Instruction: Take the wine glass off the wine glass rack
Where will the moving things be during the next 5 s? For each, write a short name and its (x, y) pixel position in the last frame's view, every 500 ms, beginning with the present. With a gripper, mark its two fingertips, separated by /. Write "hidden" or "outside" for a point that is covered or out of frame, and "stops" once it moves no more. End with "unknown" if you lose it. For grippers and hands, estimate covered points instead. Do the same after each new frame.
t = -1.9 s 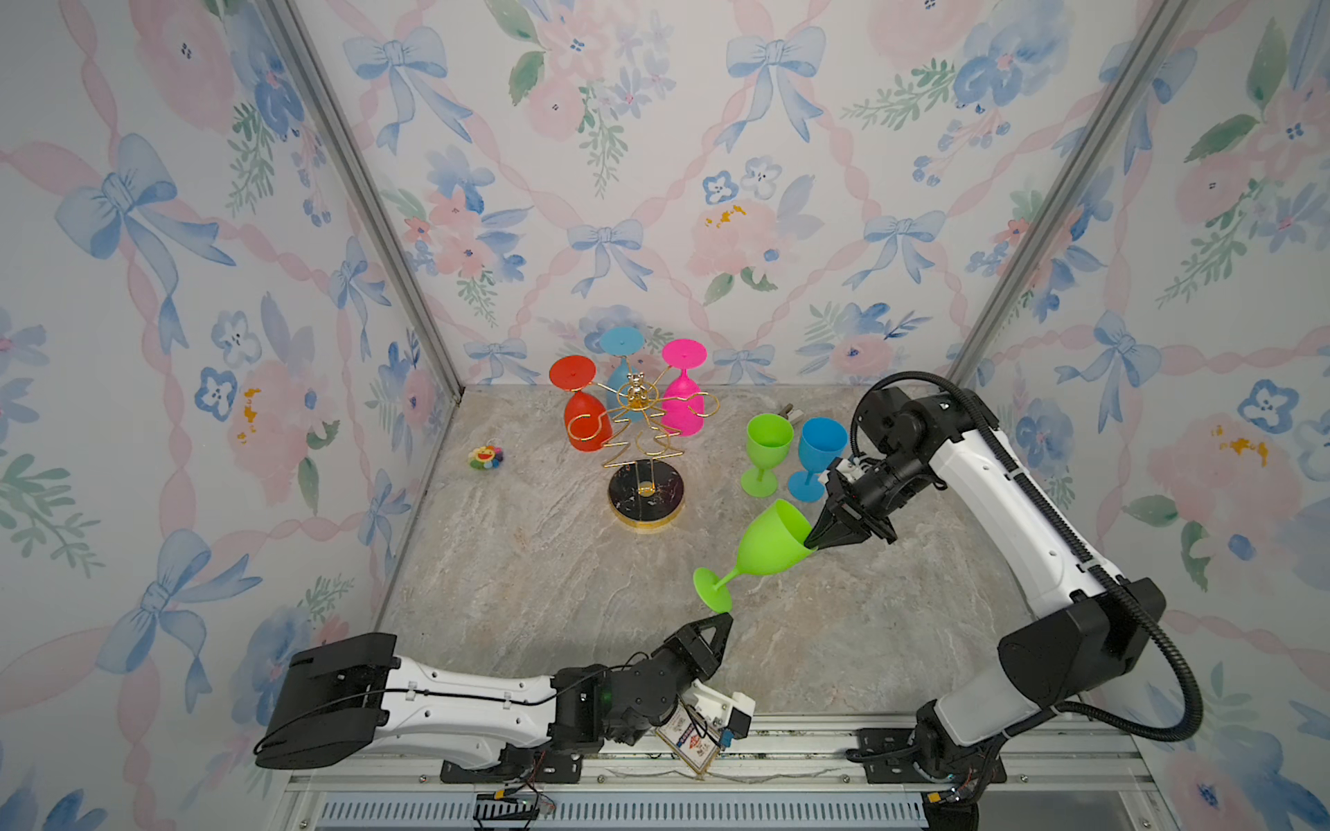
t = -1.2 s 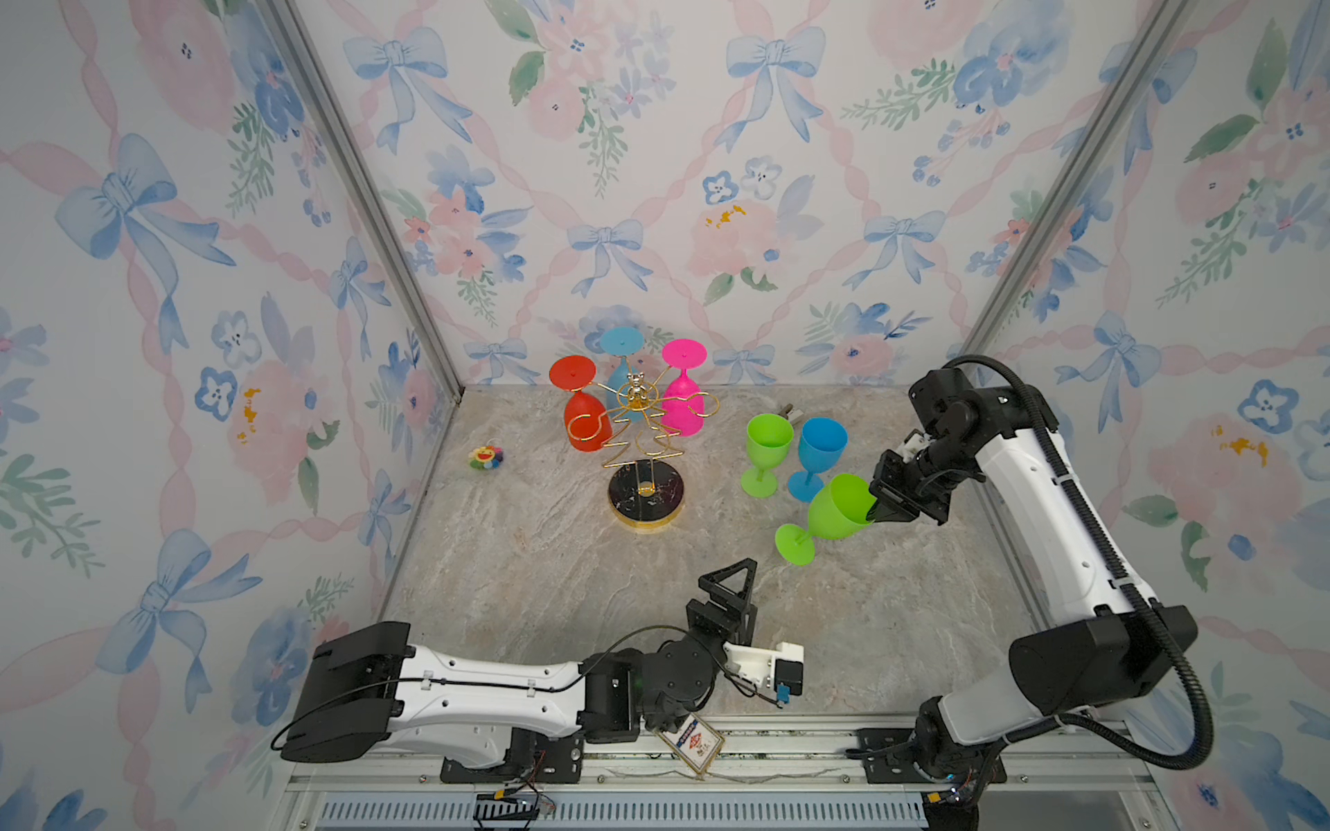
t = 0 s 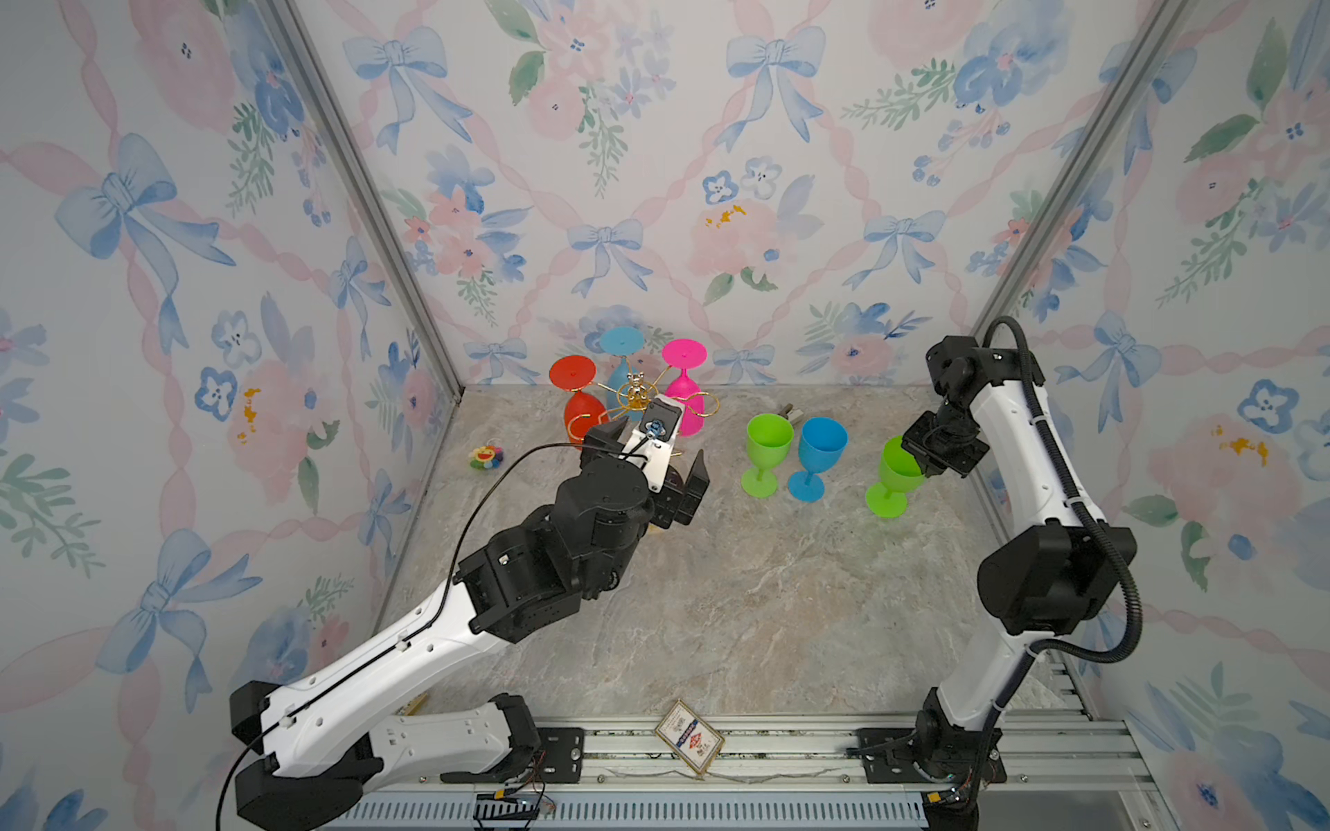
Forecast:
green wine glass: (898, 474) (882, 458) (867, 457) stops
robot's left gripper: (629, 422)/(700, 454) (563, 393)/(634, 408) (503, 387)/(574, 389) (488, 396)/(560, 395) (482, 400)/(555, 399) (481, 402)/(554, 401) (483, 405)/(555, 404) (490, 410)/(560, 410) (484, 402)/(551, 400) (486, 390)/(534, 375) (521, 383)/(549, 364)
robot's right gripper: (928, 474)/(929, 474) (914, 458)/(915, 459) (893, 455)/(894, 456) (888, 458)/(889, 459) (891, 462)/(891, 463) (892, 462)/(893, 462) (888, 455)/(896, 461) (885, 438)/(905, 455) (893, 412)/(930, 438) (839, 434)/(875, 446) (796, 473)/(829, 473)

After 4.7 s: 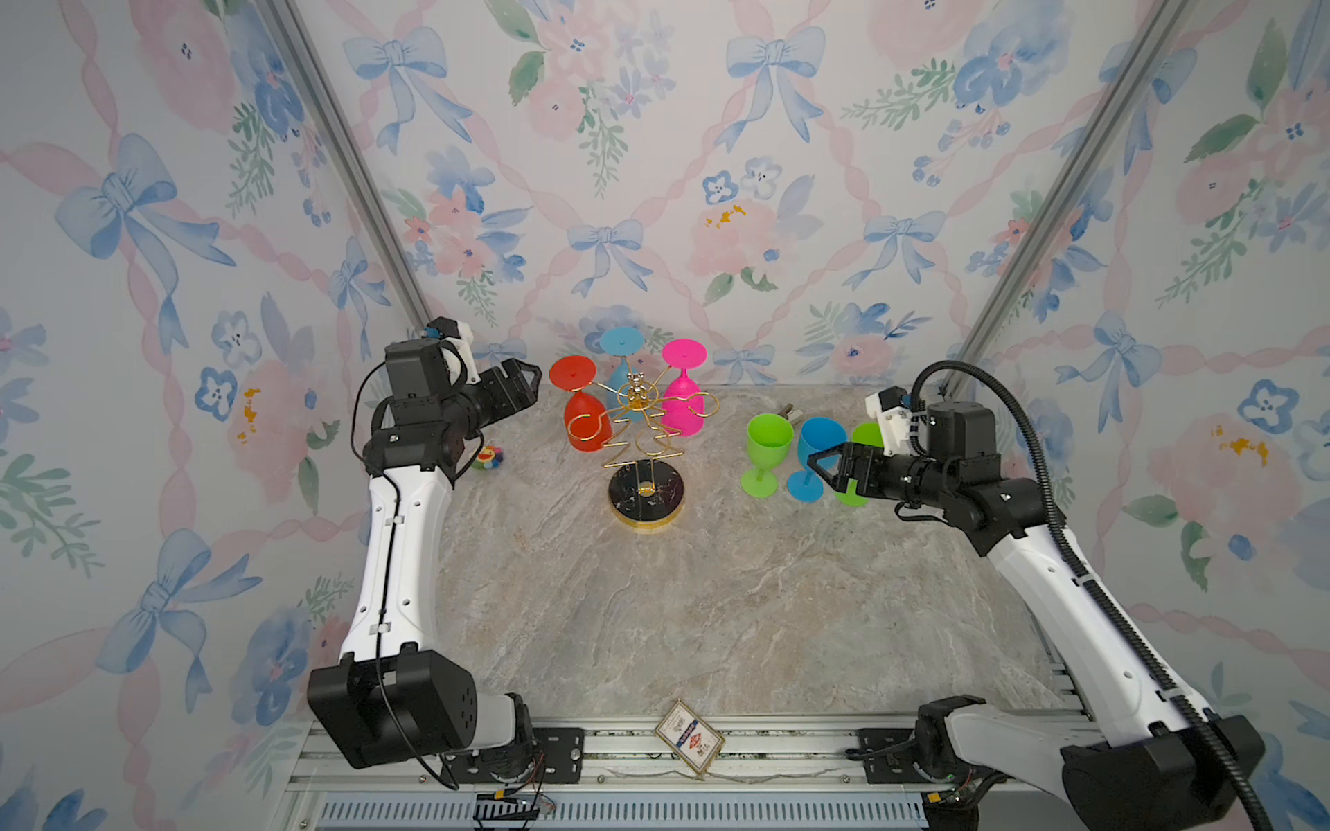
robot's left gripper: (498, 391)/(538, 372) (529, 383)/(550, 365) (544, 382)/(558, 367) (551, 377)/(560, 365) (554, 380)/(562, 369) (556, 379)/(561, 371) (555, 377)/(559, 371) (553, 374)/(555, 370) (555, 367)/(556, 365) (557, 360)/(558, 358) (569, 362)/(570, 360)
robot's right gripper: (810, 460)/(844, 465) (793, 472)/(825, 470) (789, 481)/(820, 479) stops

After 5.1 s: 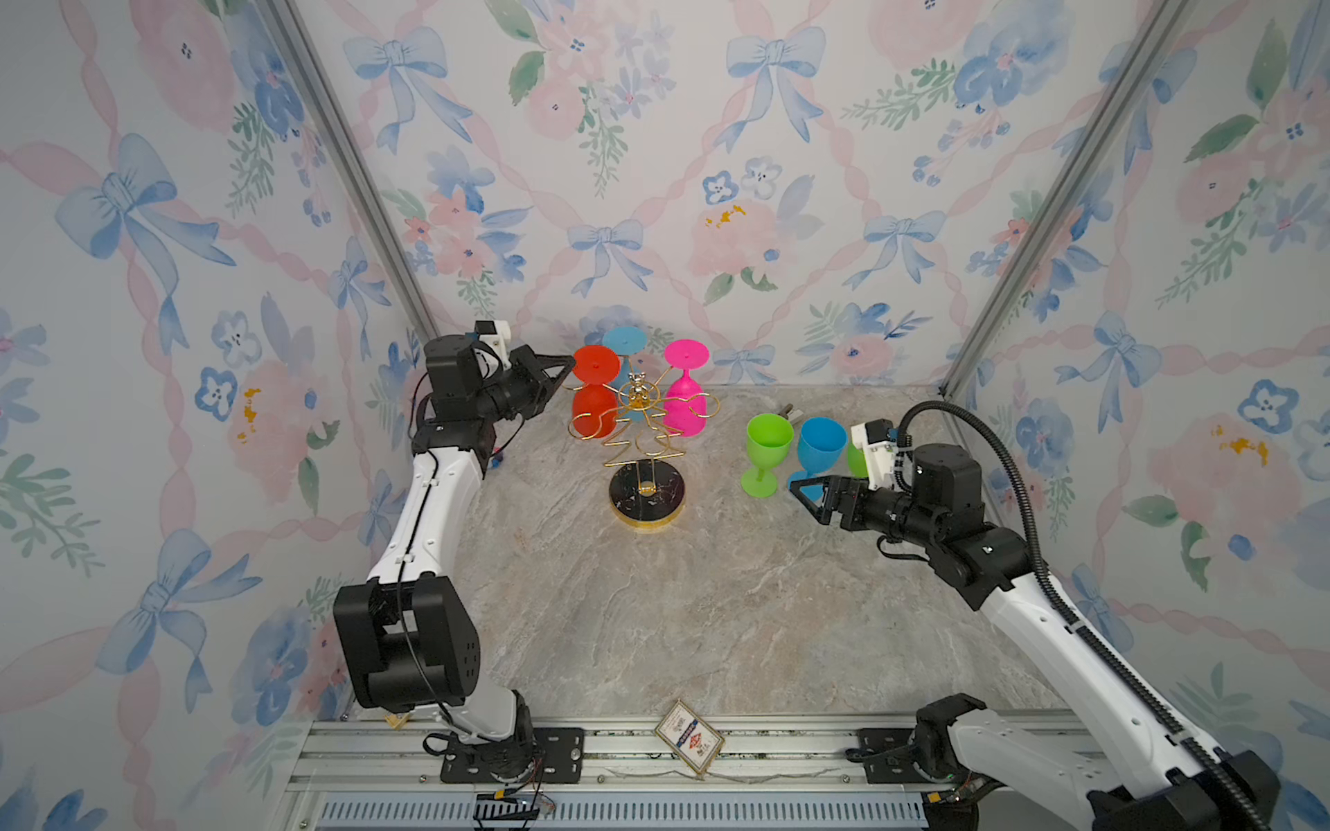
red wine glass: (594, 395) (596, 391) (596, 386) (576, 376) (534, 369) (535, 329) (584, 296) (674, 307) (736, 358) (788, 426) (798, 477)
robot's left gripper: (572, 362)/(572, 361) (574, 359)/(574, 357) (573, 356)/(574, 354) (551, 346)/(552, 344) (506, 343)/(506, 341) (486, 303)/(487, 302) (565, 274)/(566, 273) (649, 292)/(650, 292) (715, 378)/(717, 381) (779, 475)/(780, 479) (811, 550)/(812, 554)
robot's right gripper: (791, 487)/(822, 488) (794, 485)/(825, 487) (798, 486)/(830, 487) (799, 489)/(831, 490) (800, 491)/(833, 492) (799, 491)/(832, 492) (798, 492)/(830, 494) (823, 493)/(861, 502) (856, 498)/(895, 519) (868, 500)/(905, 528) (878, 486)/(914, 516)

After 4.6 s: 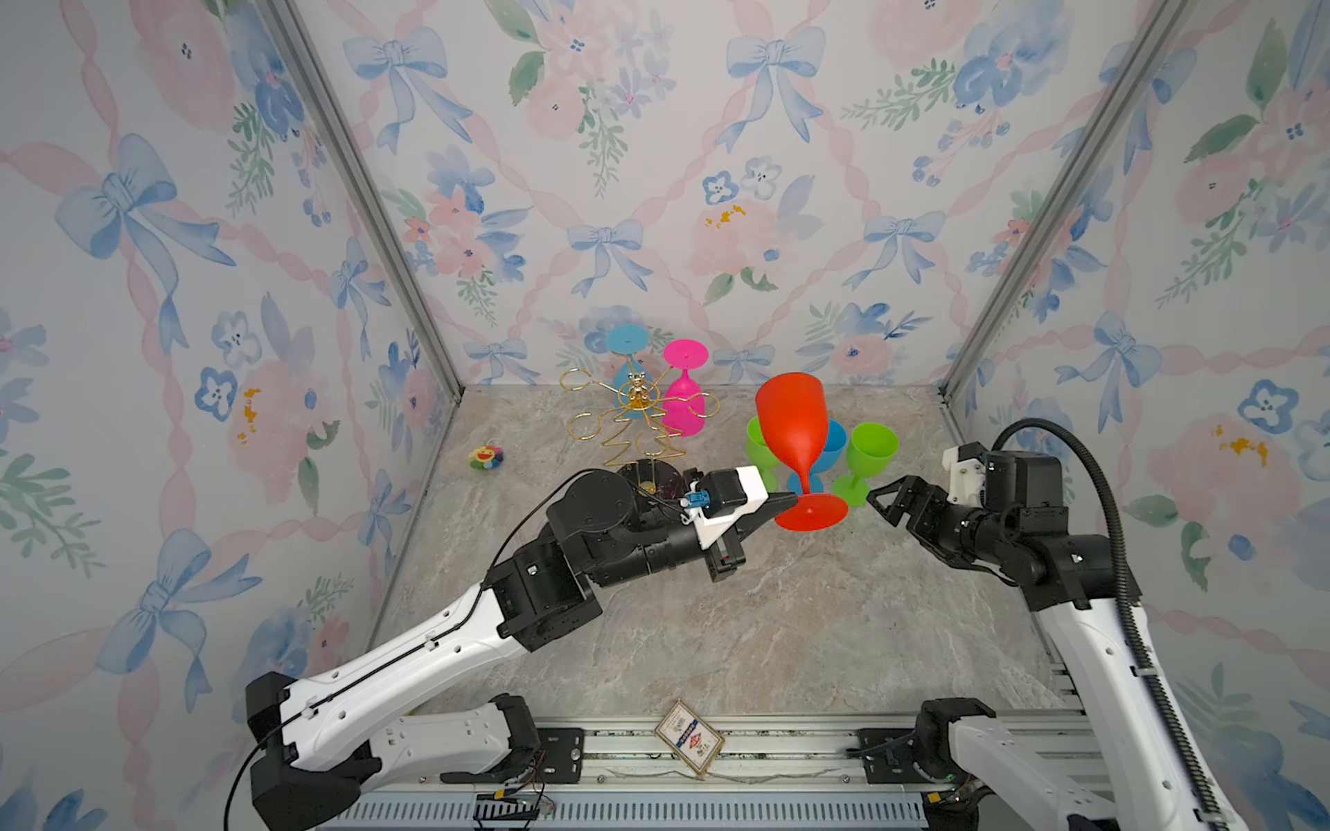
red wine glass: (798, 443) (796, 487) (777, 503) (770, 524) (767, 535) (764, 545) (764, 548) (766, 548) (768, 549) (772, 551) (783, 541)
robot's left gripper: (792, 495)/(794, 499) (812, 563)/(813, 567) (791, 576)/(791, 579) (772, 601)/(771, 603) (752, 616)/(751, 617) stops
robot's right gripper: (871, 496)/(908, 524) (880, 481)/(915, 512) (886, 452)/(913, 489) (864, 457)/(888, 494) (823, 472)/(849, 499) (810, 491)/(832, 507) (800, 502)/(820, 515) (800, 519)/(817, 529) (803, 534)/(813, 541) (815, 546)/(817, 547) (820, 544)/(821, 545)

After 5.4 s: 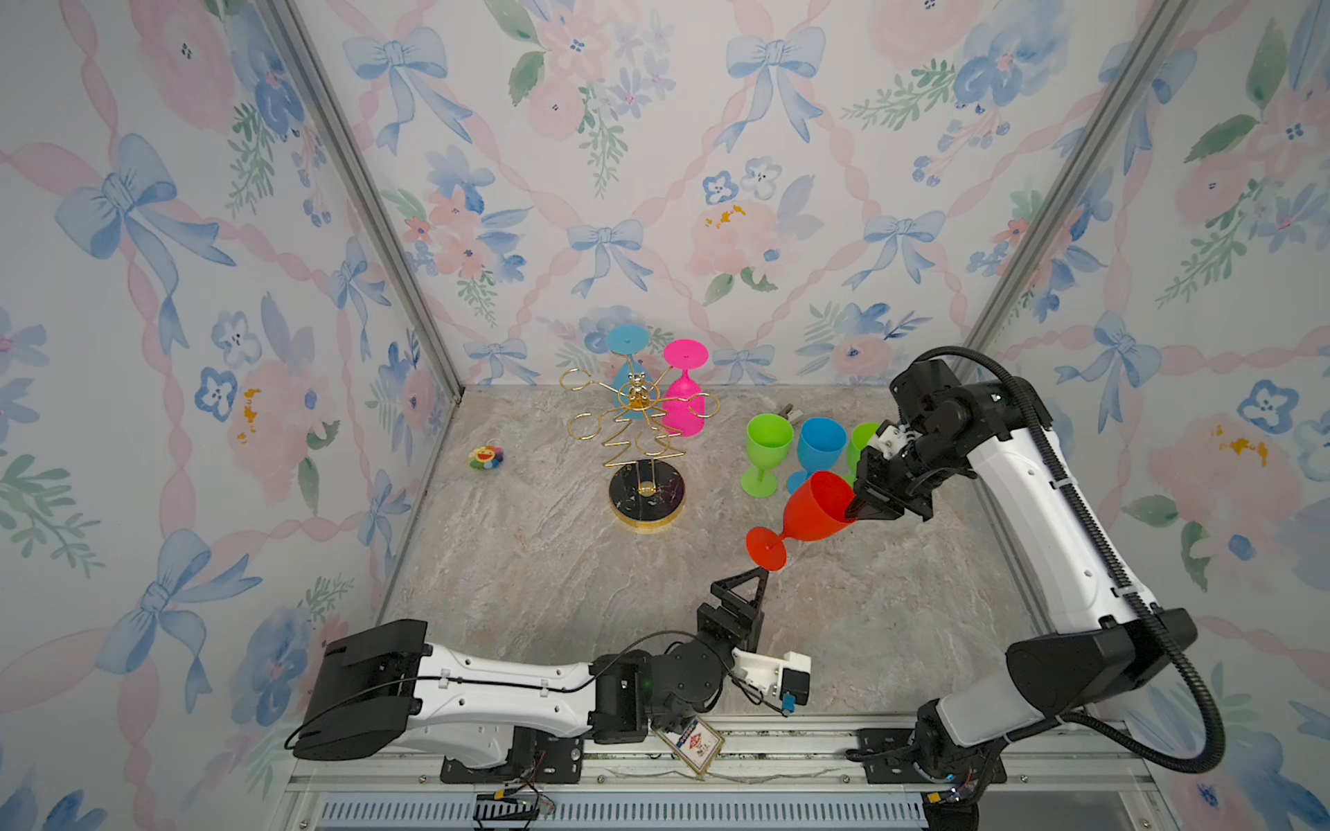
red wine glass: (808, 515) (810, 507) (812, 499) (788, 499) (777, 501) stops
robot's left gripper: (765, 571)/(760, 610) (727, 491)/(777, 541) (634, 411)/(704, 434) (590, 403)/(658, 418) (560, 401)/(629, 412) (561, 401)/(630, 412) (563, 401)/(631, 413) (562, 401)/(630, 412) (553, 391)/(615, 393) (540, 364)/(591, 354) (522, 382)/(570, 368)
robot's right gripper: (848, 515)/(849, 515) (878, 498)/(879, 498) (844, 494)/(845, 495) (815, 489)/(816, 490) (805, 492)/(806, 492) (803, 492)/(804, 493) (798, 495)/(804, 497) (793, 492)/(809, 495) (798, 457)/(847, 464) (786, 420)/(816, 434) (754, 360)/(767, 377)

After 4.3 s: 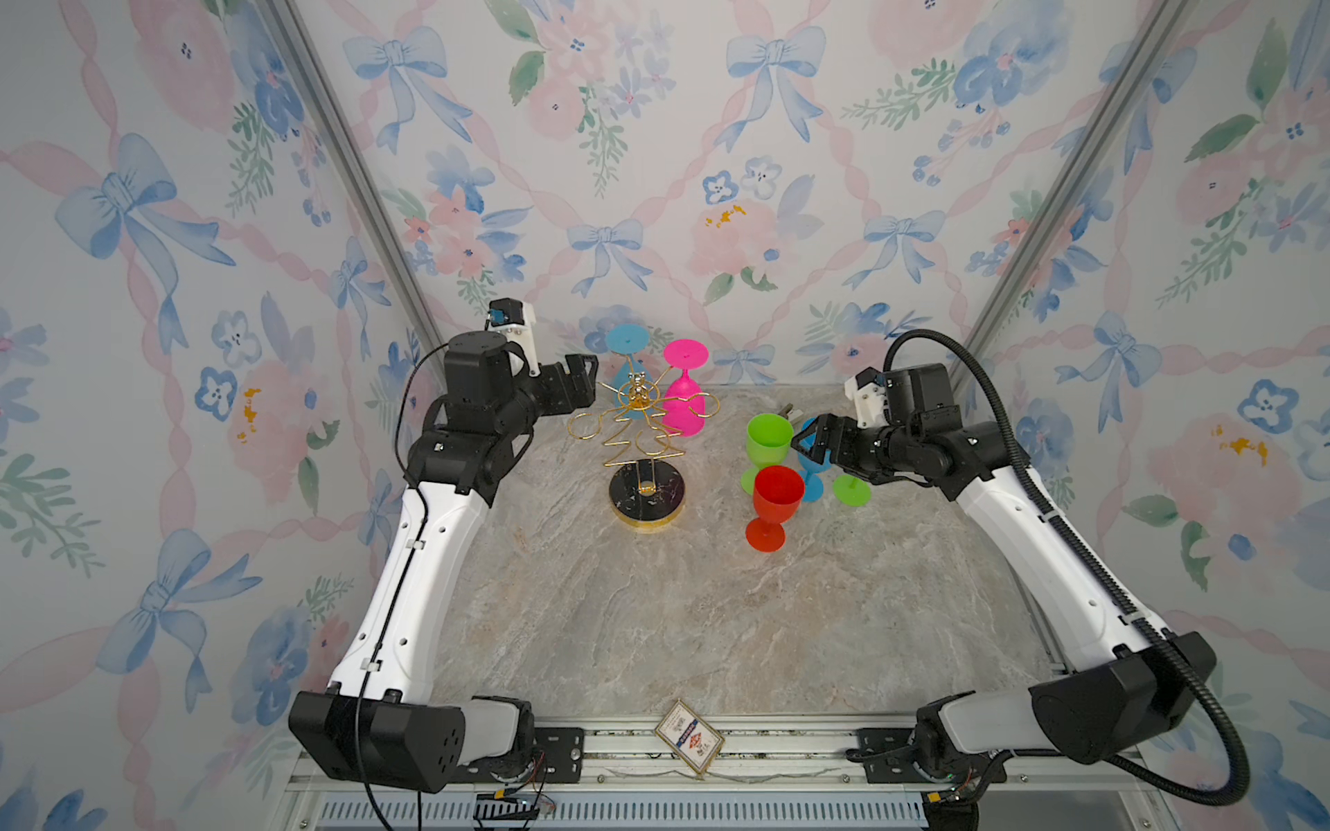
robot's left gripper: (542, 368)/(595, 361) (534, 375)/(582, 362) (511, 387)/(559, 372) (513, 421)/(562, 408) (512, 437)/(563, 427) stops
robot's right gripper: (793, 443)/(829, 457) (773, 378)/(791, 396) (723, 351)/(733, 366) (706, 345)/(713, 357) (701, 343)/(706, 352) (697, 348)/(700, 354) stops

